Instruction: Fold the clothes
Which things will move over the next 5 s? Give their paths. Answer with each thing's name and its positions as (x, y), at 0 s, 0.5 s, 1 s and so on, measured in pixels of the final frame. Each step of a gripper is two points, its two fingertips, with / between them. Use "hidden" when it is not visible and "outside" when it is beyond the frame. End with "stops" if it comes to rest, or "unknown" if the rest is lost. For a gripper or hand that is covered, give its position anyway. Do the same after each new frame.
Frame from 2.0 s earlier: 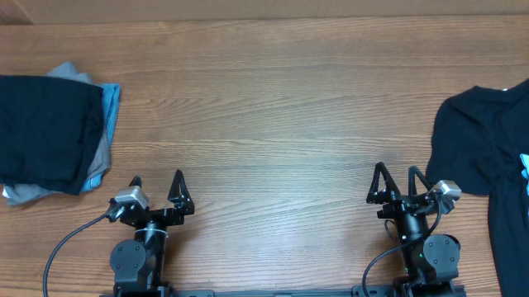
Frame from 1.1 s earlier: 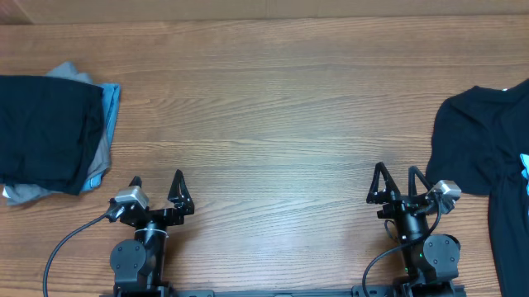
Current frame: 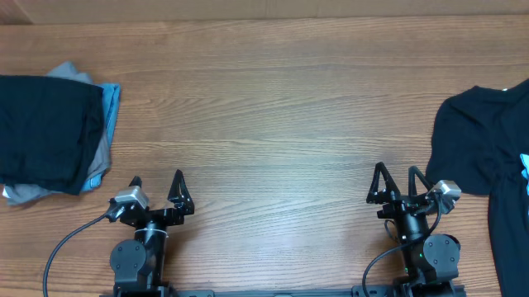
robot's right gripper: (377, 162)/(409, 167) (377, 162)/(409, 167) (377, 162)/(409, 167) (377, 162)/(409, 167) (377, 162)/(409, 167) (374, 163)/(405, 166) (421, 152)/(457, 158) (454, 59)/(517, 79) (526, 73)/outside outside outside

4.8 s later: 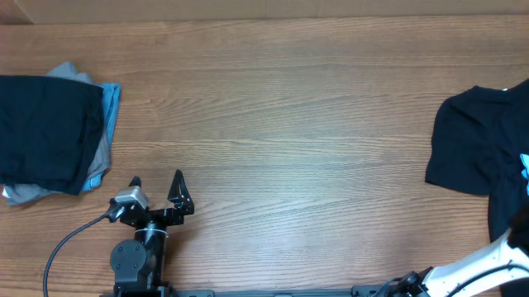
light blue t-shirt: (526, 167) (526, 167) (526, 167) hidden hidden hidden hidden (455, 140) (436, 138) (399, 139) (335, 139)
black t-shirt: (494, 163) (494, 163) (494, 163) (493, 162) (492, 161) (490, 158) (489, 156) stops
robot's right gripper: outside outside outside outside outside outside outside outside (499, 82)/(499, 81) (486, 48)/(486, 48) (298, 48)/(298, 48)

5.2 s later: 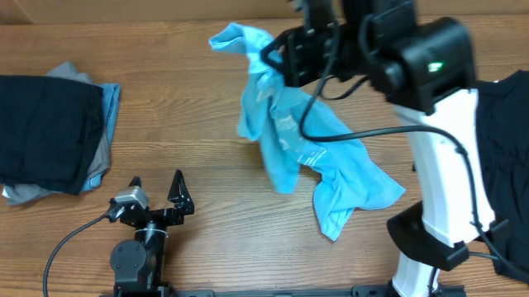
light blue t-shirt: (304, 139) (304, 140) (304, 140) (302, 136) (302, 126) (302, 127) (302, 129) (303, 138) (291, 137) (286, 153) (286, 168)
robot's left gripper: (139, 179)/(177, 171) (139, 179)/(177, 171) (151, 180)/(192, 181) (185, 143)/(220, 151) (221, 138)/(246, 152) (243, 141)/(257, 154) (252, 144)/(254, 146) (242, 133)/(242, 133) (178, 143)/(178, 143) (160, 149)/(160, 149) (180, 155)/(180, 155)
robot's right gripper: (269, 61)/(270, 61) (269, 64)/(269, 64) (269, 63)/(269, 63) (270, 56)/(270, 56) (308, 55)/(308, 55) (303, 56)/(303, 56) (302, 59)/(303, 58) (332, 78)/(332, 78) (358, 72)/(358, 72) (365, 105)/(366, 105) (351, 138)/(356, 139)

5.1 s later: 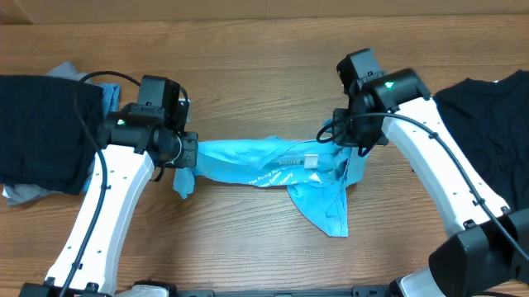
robot's right gripper: (348, 140)/(355, 141) (347, 141)/(361, 142) (338, 118)/(365, 119) (337, 131)/(354, 131) (329, 128)/(348, 128) (321, 148)/(339, 146) (319, 143)/(337, 141) (321, 136)/(335, 134) (329, 157)/(343, 155) (328, 147)/(342, 145) (327, 145)/(341, 144)

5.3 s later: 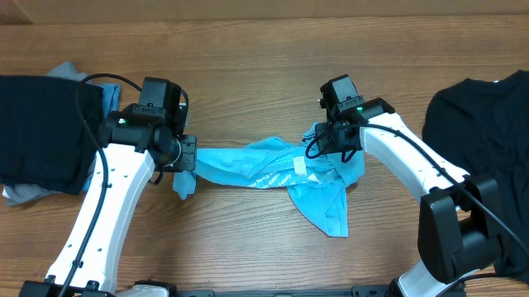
light blue t-shirt: (288, 172) (293, 160) (295, 151) (290, 152) (284, 154) (279, 167) (277, 195) (276, 200) (273, 191) (273, 197) (277, 202)
robot's left gripper: (179, 160)/(179, 160) (181, 155)/(181, 155) (175, 117)/(175, 117) (126, 84)/(126, 84) (55, 62)/(55, 62) outside outside outside outside outside outside
robot's right gripper: (334, 143)/(334, 143) (352, 107)/(352, 107) (416, 91)/(416, 91) (467, 88)/(467, 88) outside outside outside outside outside outside outside

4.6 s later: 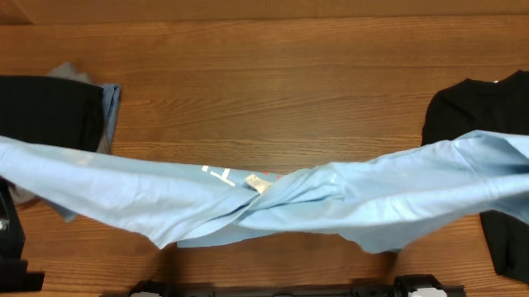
light blue t-shirt: (273, 198) (278, 204) (293, 150) (295, 123) (294, 120) (294, 120) (294, 120) (294, 120) (294, 120) (294, 120) (296, 137)
robot's left gripper: outside (1, 132)/(1, 132) outside outside (153, 2)/outside (185, 79)/(185, 79) (223, 128)/(224, 128) (227, 151)/(227, 151) (224, 172)/(225, 172) (224, 180)/(225, 180) (229, 219)/(229, 219)
robot's right gripper: outside outside outside outside (419, 16)/(458, 25) (430, 91)/(430, 91) (398, 143)/(398, 143) (381, 170)/(381, 170) (375, 182)/(375, 182) (372, 189)/(372, 189) (379, 211)/(379, 211)

